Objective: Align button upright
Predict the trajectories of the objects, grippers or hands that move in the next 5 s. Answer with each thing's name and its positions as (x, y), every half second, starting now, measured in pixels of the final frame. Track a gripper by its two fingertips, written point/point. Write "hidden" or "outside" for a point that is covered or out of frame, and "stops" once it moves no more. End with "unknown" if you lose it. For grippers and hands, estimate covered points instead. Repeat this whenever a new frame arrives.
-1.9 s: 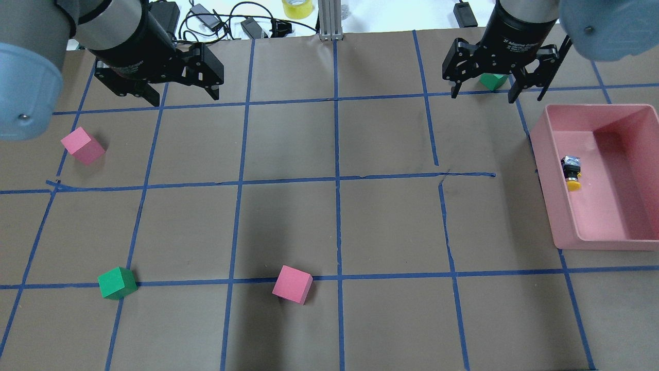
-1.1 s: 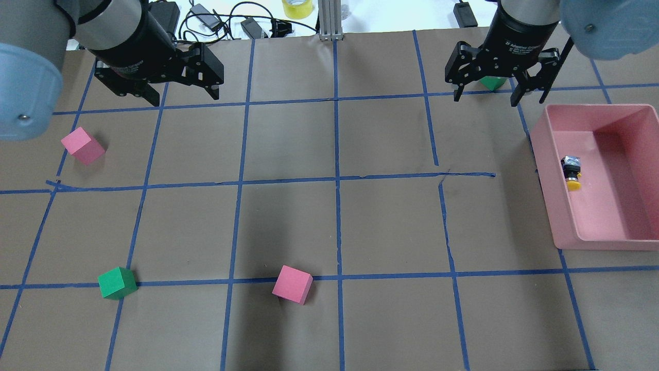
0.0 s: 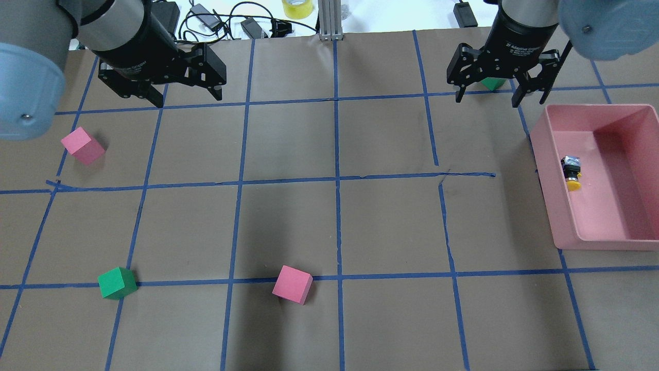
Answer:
yellow-capped black push button: (571, 172) (571, 172) (571, 172) (571, 172) (571, 172) (572, 173) (578, 174) (593, 161) (601, 133) (563, 114) (472, 115)
robot's right gripper: (460, 98)/(512, 103) (499, 92)/(551, 97) (570, 99)/(619, 106) (581, 137)/(626, 141) (575, 157)/(619, 161) (572, 170)/(613, 174) (568, 176)/(605, 181) (584, 170)/(599, 172) (604, 136)/(620, 138) (558, 106)/(574, 107) (430, 110)/(444, 110)

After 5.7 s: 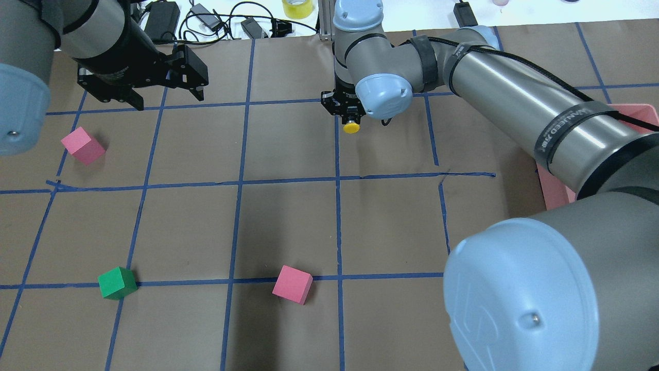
yellow-capped black push button: (350, 116) (334, 128) (328, 135) (328, 138) (328, 138) (328, 138) (328, 138) (328, 138) (328, 138) (328, 138) hidden
robot's left gripper: (145, 105)/(199, 95) (145, 109)/(199, 99) (145, 109)/(199, 99) (144, 110)/(199, 100) (161, 126)/(212, 117) (194, 150)/(242, 143) (241, 155)/(284, 145) (271, 154)/(310, 144) (291, 153)/(324, 142) (305, 155)/(336, 145) (315, 148)/(345, 145)
robot's right gripper: (346, 119)/(358, 119) (327, 133)/(339, 133) (323, 137)/(336, 137) (315, 130)/(350, 131) (357, 115)/(397, 115) (425, 104)/(474, 103) (431, 104)/(482, 103) (433, 102)/(486, 101) (434, 103)/(488, 102) (438, 104)/(491, 103) (441, 105)/(494, 102)

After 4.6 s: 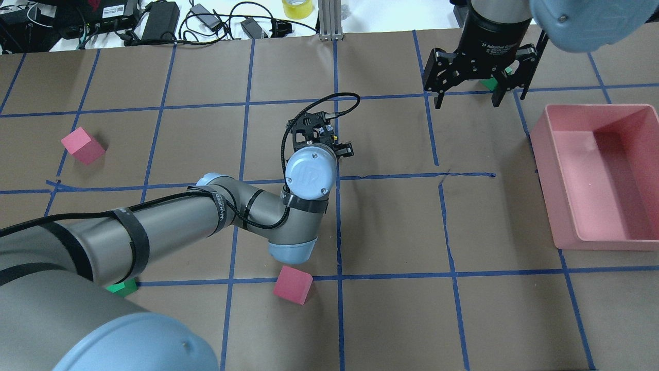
yellow-capped black push button: (328, 138) hidden hidden hidden hidden (327, 140) (337, 149) (340, 156) (338, 162) stops
robot's left gripper: (307, 155)/(338, 146) (316, 147)/(345, 144) (319, 146)/(343, 145) (320, 145)/(335, 144) (309, 126)/(324, 124) (317, 144)/(331, 136) (338, 156)/(347, 142) (340, 159)/(347, 144) (338, 167)/(346, 153) (335, 170)/(345, 150) (307, 141)/(329, 108)

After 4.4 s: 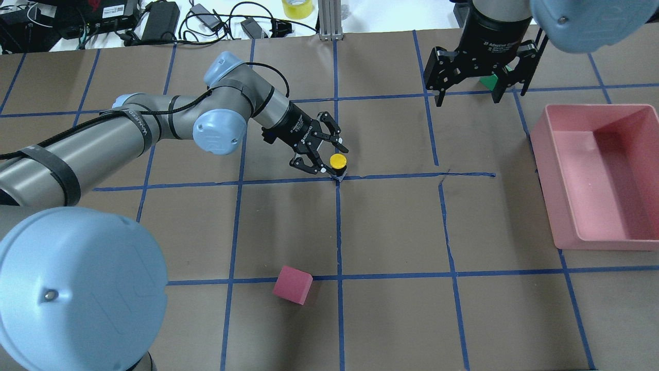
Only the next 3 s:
robot's left gripper: (336, 170)/(345, 153) (311, 148)/(332, 115) (266, 114)/(304, 86) (205, 111)/(257, 99) (192, 111)/(245, 106) (176, 112)/(231, 112) (168, 126)/(224, 124)
robot's right gripper: (440, 102)/(492, 99) (440, 103)/(492, 99) (440, 103)/(493, 100) (443, 104)/(496, 99) (446, 102)/(499, 95) (451, 109)/(503, 104) (449, 121)/(501, 116)

